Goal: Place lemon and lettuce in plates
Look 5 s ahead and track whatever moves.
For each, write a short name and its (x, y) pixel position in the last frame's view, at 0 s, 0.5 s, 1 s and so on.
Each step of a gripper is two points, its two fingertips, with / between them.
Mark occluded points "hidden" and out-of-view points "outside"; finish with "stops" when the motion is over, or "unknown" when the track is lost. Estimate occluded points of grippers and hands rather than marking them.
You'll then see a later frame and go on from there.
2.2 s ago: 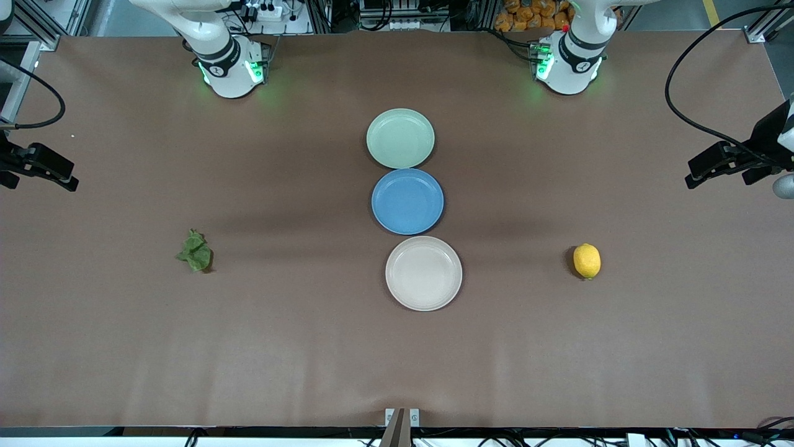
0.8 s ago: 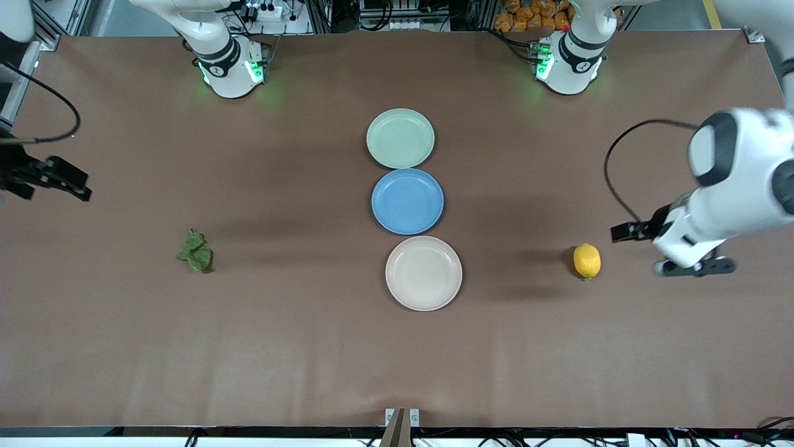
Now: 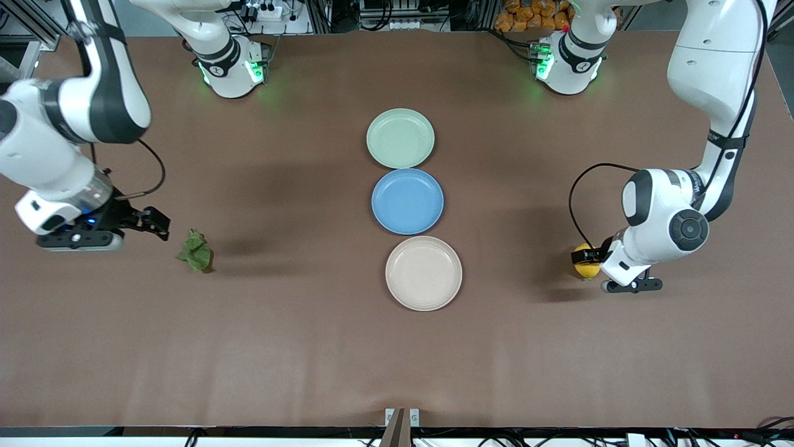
yellow lemon: (587, 261) (588, 262) (585, 278) (543, 282) (482, 275) (437, 268) (432, 264) (426, 260) stops
green lettuce leaf: (195, 252) (195, 252) (195, 252) (194, 251) (194, 249) (201, 243) (228, 230) (256, 217) (290, 199) (321, 179) hidden
robot's left gripper: (576, 261)/(608, 259) (575, 262)/(600, 260) (577, 275)/(599, 274) (532, 287)/(557, 287) (449, 267)/(471, 261) (420, 266)/(440, 258) (413, 262)/(437, 253) (464, 298)/(497, 286) (575, 280)/(620, 275) (653, 218)/(705, 210) (682, 190)/(733, 179)
robot's right gripper: (123, 238)/(164, 237) (161, 245)/(196, 244) (180, 254)/(211, 254) (184, 257)/(215, 256) (195, 256)/(207, 256) (193, 250)/(194, 250) (180, 238)/(181, 239) (238, 227)/(239, 228) (296, 202)/(297, 203) (339, 171)/(341, 171) (368, 143)/(369, 143)

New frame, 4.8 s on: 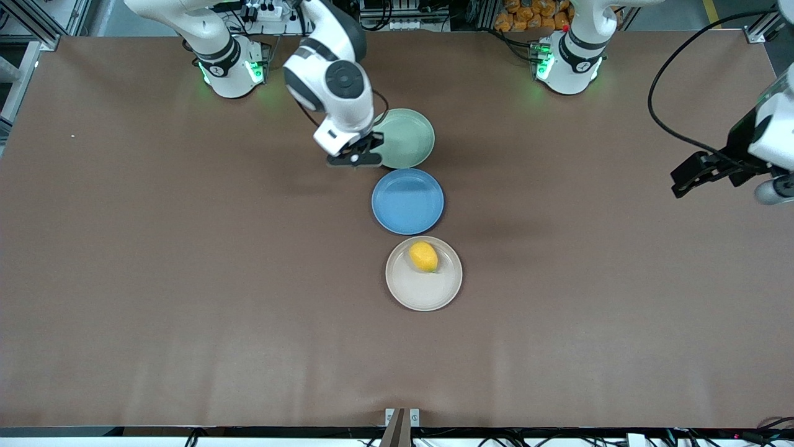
robot's left gripper: (678, 193)/(730, 183) (681, 189)/(731, 178) (680, 188)/(730, 177) (688, 188)/(737, 176) (698, 188)/(747, 176) (699, 188)/(749, 175) (700, 188)/(750, 175) (700, 188)/(750, 175) (700, 188)/(750, 175) (698, 188)/(747, 176) (679, 185)/(730, 177)
robot's right gripper: (359, 151)/(361, 150) (379, 138)/(380, 138) (394, 140)/(395, 140) (388, 139)/(402, 140) (374, 138)/(406, 142) (325, 165)/(361, 168) (244, 208)/(283, 211) (142, 228)/(185, 230) (83, 225)/(129, 227) (44, 204)/(94, 207) (23, 167)/(76, 171)

